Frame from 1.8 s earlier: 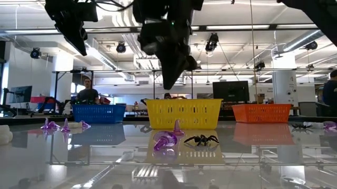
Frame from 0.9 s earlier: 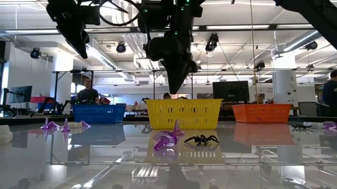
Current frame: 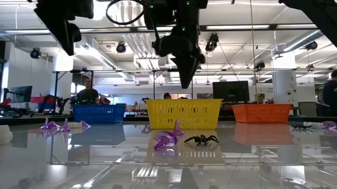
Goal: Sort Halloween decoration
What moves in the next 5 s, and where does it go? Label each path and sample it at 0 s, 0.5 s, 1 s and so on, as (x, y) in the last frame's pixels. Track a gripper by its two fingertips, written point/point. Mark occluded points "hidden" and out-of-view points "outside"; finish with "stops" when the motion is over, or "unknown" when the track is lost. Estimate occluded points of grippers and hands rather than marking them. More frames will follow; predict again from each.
white plastic vampire teeth: (75, 125) (75, 125) (75, 125) (75, 125) (75, 125) (75, 125) (83, 115) (106, 94) (133, 79) (151, 81) (164, 94)
robot's left gripper: (70, 55)/(66, 48) (60, 56)/(55, 49) (51, 88)/(50, 83) (64, 110)/(67, 108) (71, 123)/(74, 124) (71, 127)/(72, 128) (80, 116)/(80, 116) (108, 92)/(108, 92) (138, 77)/(137, 77) (154, 78)/(154, 78) (165, 91)/(165, 91)
robot's right gripper: (187, 87)/(187, 87) (194, 82)/(195, 82) (193, 69)/(198, 70) (179, 47)/(184, 50) (177, 40)/(182, 44) (185, 42)/(189, 45) (187, 30)/(192, 35) (194, 8)/(200, 13) (192, 14)/(198, 18) (191, 17)/(198, 20) (196, 7)/(202, 11)

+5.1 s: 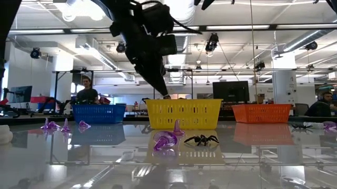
robot's left gripper: (166, 93)/(166, 93) (163, 103)/(163, 102) (165, 99)/(163, 97) (140, 85)/(137, 82) (118, 72)/(114, 69) (103, 67)/(99, 64) (96, 67)/(91, 64) (89, 69)/(84, 66) stops
robot's right gripper: (197, 6)/(203, 10) (199, 2)/(204, 7) (199, 2)/(204, 6) (199, 0)/(204, 5) (209, 14)/(215, 18) (240, 39)/(248, 40) (276, 54)/(284, 53) (272, 61)/(280, 60) (292, 98)/(300, 94) (303, 121)/(312, 116) (303, 130)/(311, 126)

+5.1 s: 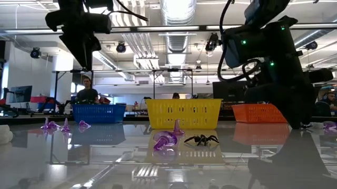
black toy spider: (302, 127) (302, 127) (299, 126) (286, 117) (237, 85) (201, 75) (175, 79) (154, 85) (132, 91) hidden hidden
robot's left gripper: (89, 69)/(85, 66) (89, 69)/(85, 66) (89, 69)/(85, 66) (85, 67)/(80, 65) (84, 60)/(80, 58) (84, 58)/(81, 56) (80, 57)/(78, 56) (79, 55)/(77, 54) (77, 51)/(76, 50) (74, 52)/(73, 51) (74, 52)/(73, 51)
robot's right gripper: (303, 131)/(311, 127) (311, 143)/(320, 139) (315, 143)/(317, 143) (283, 117)/(283, 117) (235, 83)/(236, 83) (202, 79)/(202, 79) (169, 82)/(170, 82) (147, 90)/(147, 90) (127, 92)/(127, 92) (114, 96)/(114, 96) (109, 90)/(111, 91)

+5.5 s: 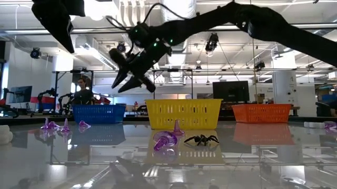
translucent purple toy: (66, 126) (66, 126) (66, 126) (66, 126) (66, 126) (66, 126) (66, 126) (66, 125) (68, 123) (105, 70) (132, 31)
robot's left gripper: (72, 53)/(71, 52) (66, 54)/(64, 51) (60, 78)/(53, 73) (51, 88)/(41, 83) (60, 97)/(49, 93) (70, 113)/(57, 110) (69, 122)/(59, 120) (70, 122)/(68, 122) (69, 118)/(69, 118) (108, 62)/(108, 62) (138, 14)/(138, 14)
robot's right gripper: (114, 86)/(119, 89) (144, 65)/(149, 69) (168, 30)/(172, 34) (176, 27)/(180, 31) (175, 25)/(179, 28) (174, 23)/(178, 26) (176, 23)/(180, 27) (176, 24)/(181, 28) (177, 24)/(181, 28) (185, 5)/(189, 10) outside

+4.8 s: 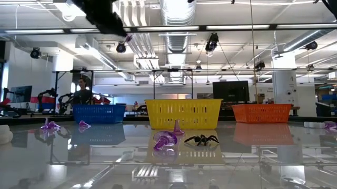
translucent purple toy: (128, 38) (138, 22) (148, 5) (150, 3) (151, 2) hidden hidden hidden hidden hidden hidden
robot's left gripper: (128, 33)/(128, 33) (146, 6)/(146, 6) outside outside outside outside outside (151, 1)/(151, 1) stops
robot's right gripper: outside/(188, 2) outside outside outside/(154, 0) outside/(156, 4) (152, 3)/(155, 7) (152, 5)/(155, 9) (152, 3)/(155, 7) (153, 5)/(154, 6) (154, 8)/(156, 11) (154, 11)/(155, 11)

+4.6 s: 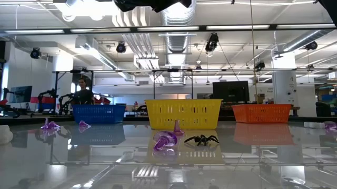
robot's left gripper: (152, 2)/(152, 2) (152, 2)/(152, 2) (151, 1)/(151, 1) (148, 5)/(147, 2) (136, 4)/(134, 2) (123, 0)/outside (116, 3)/(114, 1) stops
robot's right gripper: (154, 9)/(156, 12) (154, 11)/(155, 11) (155, 11)/(156, 11) (160, 14)/(160, 14) (186, 29)/(186, 29) (207, 46)/(207, 46) (225, 69)/(225, 69) (244, 84)/(244, 84) (253, 101)/(253, 101) (250, 105)/(251, 105) (251, 105)/(254, 103)

